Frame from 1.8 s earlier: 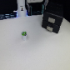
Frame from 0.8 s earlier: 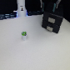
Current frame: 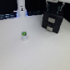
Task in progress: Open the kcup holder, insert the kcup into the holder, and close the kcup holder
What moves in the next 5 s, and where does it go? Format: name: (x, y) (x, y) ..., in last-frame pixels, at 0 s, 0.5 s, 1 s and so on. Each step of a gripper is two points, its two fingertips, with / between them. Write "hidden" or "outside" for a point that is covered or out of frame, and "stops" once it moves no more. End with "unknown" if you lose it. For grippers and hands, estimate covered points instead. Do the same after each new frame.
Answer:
black k-cup holder drawer with silver handle: (53, 18) (53, 18) (53, 18) (53, 18) (53, 18) (53, 19) (52, 20) (52, 21) (52, 23) (51, 24) (51, 25)
robot gripper with teal fingertips: (48, 11)/(58, 13) (49, 14)/(58, 17) (48, 19)/(57, 22) (48, 20)/(57, 24) (48, 21)/(55, 24) (48, 22)/(54, 25) (47, 24)/(54, 27) (46, 27)/(54, 30) (45, 30)/(53, 34) (44, 32)/(53, 36) (43, 32)/(52, 38)

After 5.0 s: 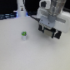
robot gripper with teal fingertips: (43, 32)/(52, 38) (42, 32)/(53, 38) (41, 30)/(52, 36) (38, 26)/(46, 34) (34, 24)/(39, 34) (30, 27)/(34, 36) (26, 30)/(28, 39) (24, 31)/(25, 40) (24, 31)/(25, 40) (24, 30)/(25, 39) (24, 30)/(25, 38)

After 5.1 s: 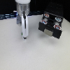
white k-cup with green lid: (24, 36) hidden hidden hidden (25, 34) (29, 24) (35, 17) (40, 14) (44, 13) (44, 15) (45, 15)
robot gripper with teal fingertips: (24, 29)/(25, 38) (24, 33)/(25, 42) (24, 34)/(25, 42) (24, 35)/(25, 40) (25, 34)/(26, 38) (29, 24)/(30, 28) (33, 17)/(36, 20) (38, 15)/(42, 17) (42, 14)/(46, 16) (42, 16)/(47, 18) (43, 16)/(48, 18)

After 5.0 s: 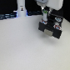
white k-cup with green lid: (45, 15) (47, 15) (48, 15) (50, 16) (51, 17) (52, 17) (52, 18) (51, 19) (51, 20) (51, 21) (51, 21)
robot gripper with teal fingertips: (43, 16)/(48, 18) (44, 15)/(49, 18) (45, 16)/(51, 18) (47, 17)/(53, 19) (48, 17)/(54, 19) (49, 18)/(55, 20) (49, 19)/(55, 20) (48, 19)/(54, 21) (48, 20)/(54, 22) (48, 19)/(55, 21) (48, 17)/(57, 20)

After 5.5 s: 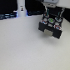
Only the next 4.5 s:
black k-cup holder drawer with silver handle: (51, 25) (51, 25) (51, 25) (51, 25) (51, 25) (51, 24) (52, 22) (52, 20) (53, 19) (53, 19)
robot gripper with teal fingertips: (47, 16)/(58, 19) (44, 18)/(55, 21) (41, 23)/(53, 27) (41, 27)/(53, 31) (43, 32)/(54, 34) (44, 35)/(54, 36) (46, 32)/(56, 32) (48, 28)/(57, 27) (52, 23)/(59, 22) (55, 19)/(62, 17)

